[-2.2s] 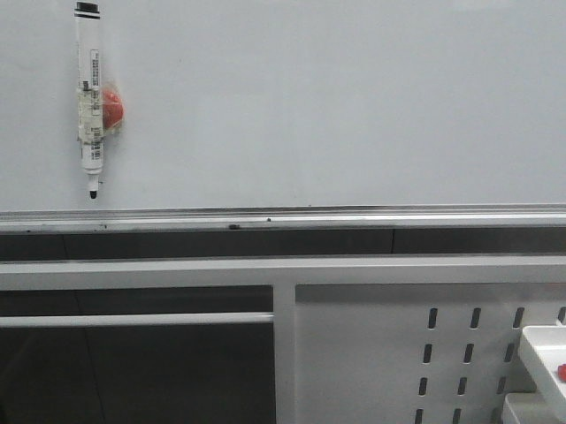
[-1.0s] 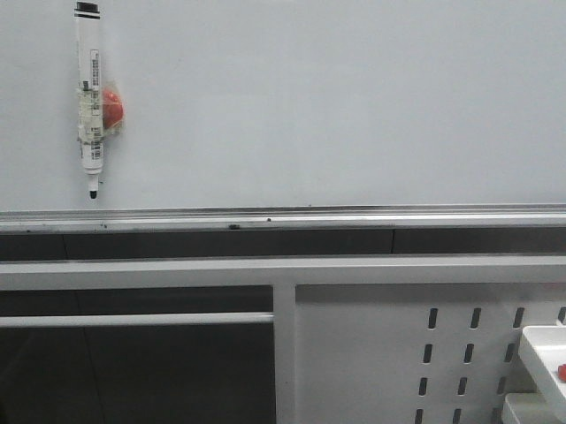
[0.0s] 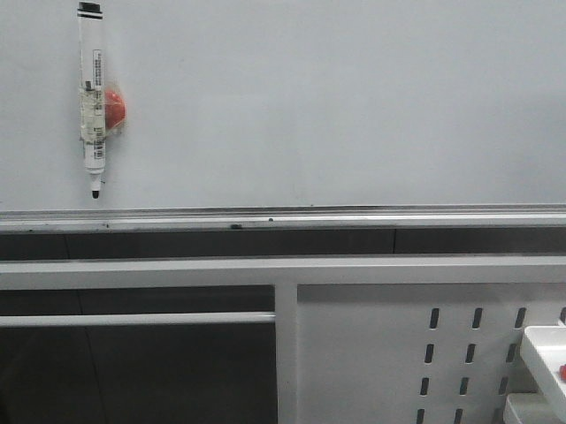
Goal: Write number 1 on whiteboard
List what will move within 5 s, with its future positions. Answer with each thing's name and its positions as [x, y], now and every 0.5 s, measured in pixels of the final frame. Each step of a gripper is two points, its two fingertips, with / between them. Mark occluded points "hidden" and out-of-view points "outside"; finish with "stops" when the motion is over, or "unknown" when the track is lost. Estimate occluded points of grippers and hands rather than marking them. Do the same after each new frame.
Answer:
white marker with taped red magnet: [93, 101] [93, 101] [93, 101] [93, 101] [93, 101] [93, 101] [86, 100] [112, 58] [153, 29] [152, 18] [143, 10]
left gripper: outside outside [87, 104]/[39, 78] [117, 137]/[72, 90] [122, 139]/[80, 100] [125, 134]/[86, 98] [122, 122]/[77, 99] [141, 95]/[99, 68] [169, 83]/[131, 54] [161, 66]/[129, 40] [148, 48]/[121, 24]

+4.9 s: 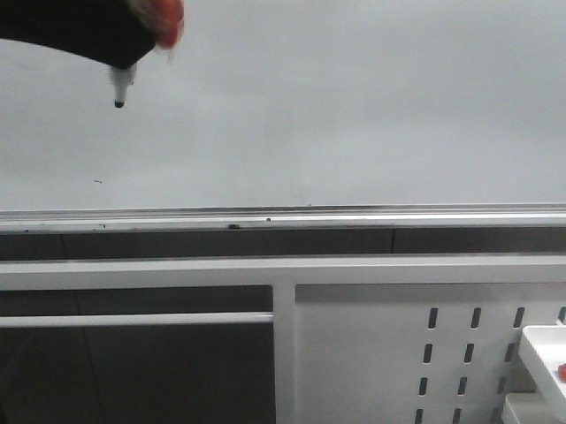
white marker with taped red magnet: [141, 11] [147, 5] [145, 9] [143, 13] hidden hidden [330, 4] [332, 9] [334, 14] [311, 30] [271, 55]
left gripper: [146, 51]/[119, 26] [154, 37]/[126, 14] [150, 45]/[122, 22] [146, 53]/[119, 30] outside outside outside outside outside outside outside
right gripper: outside outside outside outside outside outside outside outside [356, 72]/[361, 4] [334, 76]/[327, 10] [296, 83]/[271, 21]

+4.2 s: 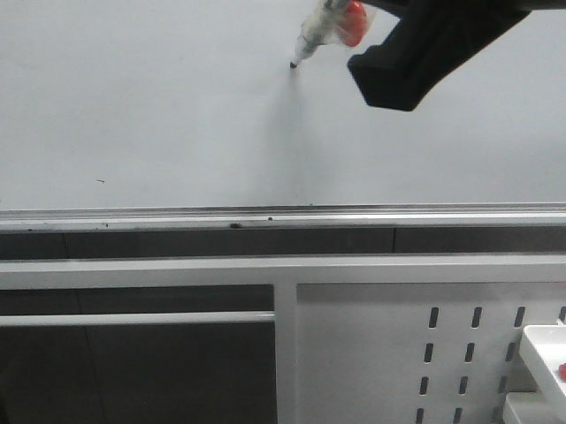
white marker with taped red magnet: [335, 16] [295, 40] [256, 64] [216, 88] hidden hidden hidden hidden hidden [161, 7] [172, 21]
right gripper: [356, 72]/[361, 4] [319, 79]/[305, 15] [281, 86]/[249, 26] [243, 93]/[193, 37] outside outside outside outside outside outside outside

